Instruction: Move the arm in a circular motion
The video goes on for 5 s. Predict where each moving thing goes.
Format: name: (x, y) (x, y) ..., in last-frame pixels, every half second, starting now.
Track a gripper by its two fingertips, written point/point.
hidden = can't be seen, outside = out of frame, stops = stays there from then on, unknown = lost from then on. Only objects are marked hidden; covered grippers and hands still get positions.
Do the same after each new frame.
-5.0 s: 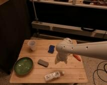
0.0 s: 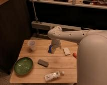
robot's right gripper: (52, 53)/(60, 48) (49, 52)/(55, 47) (51, 52)/(57, 47) (54, 53)/(61, 47) (58, 50)/(66, 45) (58, 52)/(65, 47) (53, 54)/(59, 48) (53, 53)/(59, 47) (53, 52)/(58, 46) (53, 51)/(58, 45) (54, 50)/(58, 44)

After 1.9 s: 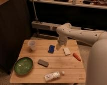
robot's right gripper: (57, 50)/(64, 45) (60, 52)/(67, 47) (53, 54)/(59, 48) (54, 53)/(60, 47) (53, 53)/(58, 46) (53, 51)/(58, 45) (53, 51)/(58, 44) (54, 51)/(58, 44) (55, 51)/(59, 44) stops

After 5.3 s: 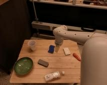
robot's right gripper: (56, 52)/(59, 45) (58, 53)/(61, 46) (59, 54)/(61, 47) (55, 54)/(57, 47) (59, 55)/(60, 47) (56, 55)/(56, 47) (59, 56)/(59, 48) (55, 55)/(54, 47) (58, 55)/(56, 47) (57, 55)/(55, 47) (59, 55)/(56, 47)

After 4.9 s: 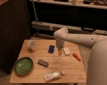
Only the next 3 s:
robot's right gripper: (59, 55)/(57, 47) (59, 56)/(56, 49) (57, 55)/(54, 48) (59, 55)/(55, 48) (58, 54)/(54, 47) (60, 54)/(55, 47) (61, 55)/(56, 48)

